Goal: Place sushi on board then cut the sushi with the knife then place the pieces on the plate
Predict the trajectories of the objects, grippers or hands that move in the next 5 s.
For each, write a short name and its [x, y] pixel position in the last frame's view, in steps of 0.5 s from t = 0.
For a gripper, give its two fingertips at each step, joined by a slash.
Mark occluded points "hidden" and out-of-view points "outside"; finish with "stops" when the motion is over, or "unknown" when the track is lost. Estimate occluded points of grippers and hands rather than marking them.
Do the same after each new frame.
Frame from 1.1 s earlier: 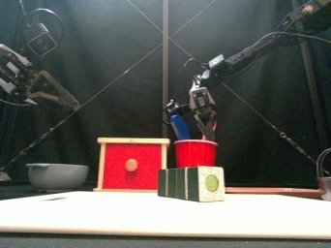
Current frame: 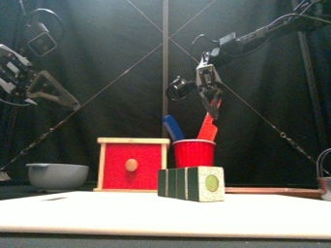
red plastic knife: [206, 133] [213, 107] [219, 94] [224, 98] [229, 110] [240, 127] [255, 139] [264, 146] [248, 136] [235, 131] [227, 128]
green toy sushi roll: [191, 183] [191, 183] [191, 183] [191, 183] [191, 183] [191, 183] [191, 183] [191, 183] [196, 183] [201, 183] [202, 183]
robot's left gripper: [76, 101]/[69, 95] [76, 102]/[69, 95] [78, 98]/[71, 91] [78, 91]/[69, 82] [86, 105]/[77, 96] [108, 137]/[101, 130] [134, 155]/[130, 151] [146, 161]/[145, 157] [156, 162]/[155, 159] [165, 161]/[166, 158] [154, 143]/[153, 139]
robot's right gripper: [212, 112]/[213, 115] [220, 87]/[220, 89] [234, 64]/[233, 67] [247, 68]/[246, 72] [253, 82]/[252, 86] [269, 102]/[267, 106] [291, 108]/[289, 112] [295, 113]/[293, 116] [282, 108]/[280, 112] [269, 110]/[267, 113] [259, 106]/[257, 109]

